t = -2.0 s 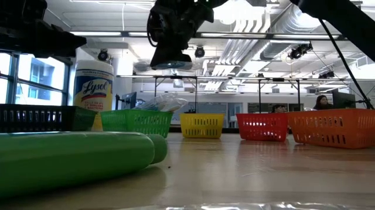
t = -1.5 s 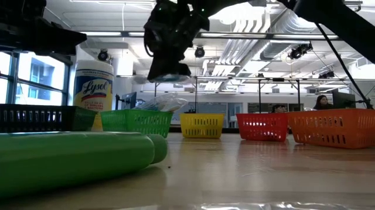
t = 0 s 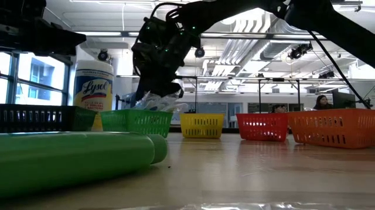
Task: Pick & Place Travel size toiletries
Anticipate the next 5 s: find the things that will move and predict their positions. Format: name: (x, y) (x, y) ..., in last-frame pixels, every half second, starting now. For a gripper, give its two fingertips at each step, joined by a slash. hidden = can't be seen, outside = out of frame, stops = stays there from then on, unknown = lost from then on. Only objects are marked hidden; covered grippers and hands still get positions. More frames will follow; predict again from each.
robot's right gripper: (139, 97)/(145, 104) (150, 44)/(152, 51) outside outside outside outside (291, 18)/(291, 18) (290, 35)/(290, 35) (293, 42)/(293, 42) (294, 47)/(294, 47) (294, 49)/(294, 49)

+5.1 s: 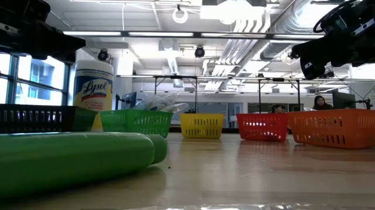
plastic-wrapped black comb: (252, 209) (252, 209) (252, 209) (252, 209) (252, 209) (252, 209) (254, 209) (260, 207) (264, 206) (263, 206) (257, 206)
robot's right gripper: (294, 49)/(294, 49) (292, 50)/(292, 50) (283, 35)/(283, 35) (272, 26)/(272, 26) (268, 8)/(268, 8) outside outside/(328, 57) outside/(313, 155) outside/(313, 179) outside/(310, 180) outside/(293, 181)

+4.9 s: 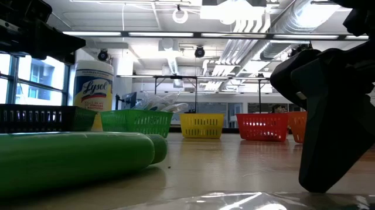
plastic-wrapped black comb: (261, 208) (227, 197) (198, 188) (216, 185) (227, 184) (227, 184) (225, 184) (212, 184) (229, 178) (227, 92) (217, 37)
robot's right gripper: outside/(297, 180) (326, 202)/(273, 173) (278, 172)/(257, 153) (320, 133)/(269, 125) (291, 83)/(242, 91) (304, 147)/(241, 140) outside/(245, 192) (271, 206)/(261, 201) (257, 163)/(257, 163) (252, 59)/(252, 59) (240, 33)/(240, 33)

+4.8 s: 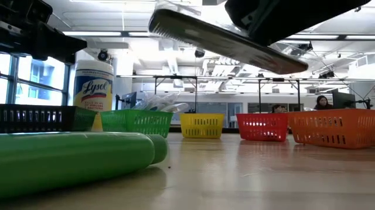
plastic-wrapped black comb: (226, 41) (206, 33) (205, 26) (233, 0) hidden hidden hidden (305, 11) (308, 25) (305, 37) (305, 39)
robot's right gripper: (251, 38)/(251, 39) (230, 35)/(229, 35) (218, 20)/(218, 20) outside outside outside outside (302, 5)/(302, 5) (312, 22)/(312, 22) (309, 34)/(309, 34) (309, 35)/(309, 35)

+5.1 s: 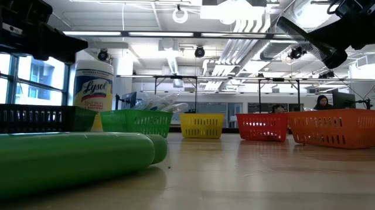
plastic-wrapped black comb: (305, 39) (305, 39) (290, 29) (275, 19) (259, 12) (244, 9) (245, 11) (246, 22) (246, 34) (247, 46) (251, 69)
robot's right gripper: (309, 35)/(309, 35) (309, 36)/(309, 36) (302, 20)/(302, 20) (282, 10)/(282, 11) (263, 12)/(263, 12) (248, 7)/(248, 7) (247, 9)/(247, 9) (249, 19)/(249, 19) (244, 25)/(244, 26) (249, 44)/(249, 44) (254, 66)/(254, 66)

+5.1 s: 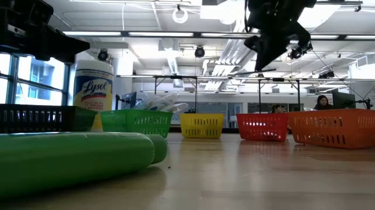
plastic-wrapped black comb: (252, 72) (264, 93) (266, 105) (265, 116) (262, 118) (261, 118) (259, 126) (258, 130) stops
robot's right gripper: (256, 69)/(256, 69) (264, 89)/(264, 89) (270, 101)/(270, 101) (268, 116)/(268, 116) (260, 116)/(260, 116) (260, 116)/(260, 116) (262, 116)/(257, 116) (246, 86)/(241, 88) outside outside (283, 23)/(283, 23)

